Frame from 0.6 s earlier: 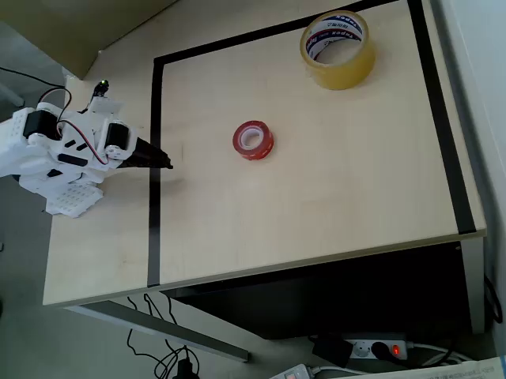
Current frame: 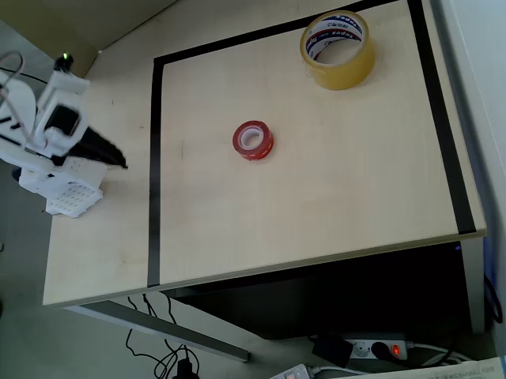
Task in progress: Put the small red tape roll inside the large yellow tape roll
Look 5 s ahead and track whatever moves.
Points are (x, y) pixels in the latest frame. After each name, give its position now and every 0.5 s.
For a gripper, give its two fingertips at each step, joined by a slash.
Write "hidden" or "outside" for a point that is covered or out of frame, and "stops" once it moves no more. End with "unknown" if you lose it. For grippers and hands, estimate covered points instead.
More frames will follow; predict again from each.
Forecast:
small red tape roll: (253, 141) (253, 141) (253, 141) (253, 141) (253, 141) (251, 144) (244, 142) (256, 113) (287, 87) (319, 60) (321, 42)
gripper: (126, 164)/(126, 164) (171, 157)/(193, 147) (187, 155)/(237, 133) (202, 157)/(252, 132) (208, 157)/(254, 134) (213, 165)/(252, 147) (226, 167)/(232, 164) (241, 96)/(246, 90) outside (318, 79)/(322, 73) (322, 60)/(325, 54)

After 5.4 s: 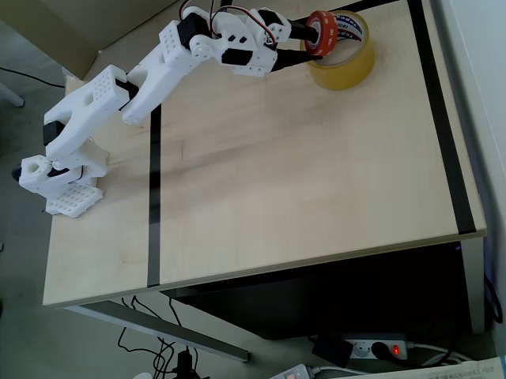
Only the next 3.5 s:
small red tape roll: (321, 33) (344, 53) stops
gripper: (323, 51)/(325, 45) (321, 61)/(331, 39) (261, 108)/(261, 108) (186, 124)/(186, 124) (164, 149)/(164, 149) (170, 160)/(170, 160) (170, 141)/(170, 141) (170, 147)/(170, 147)

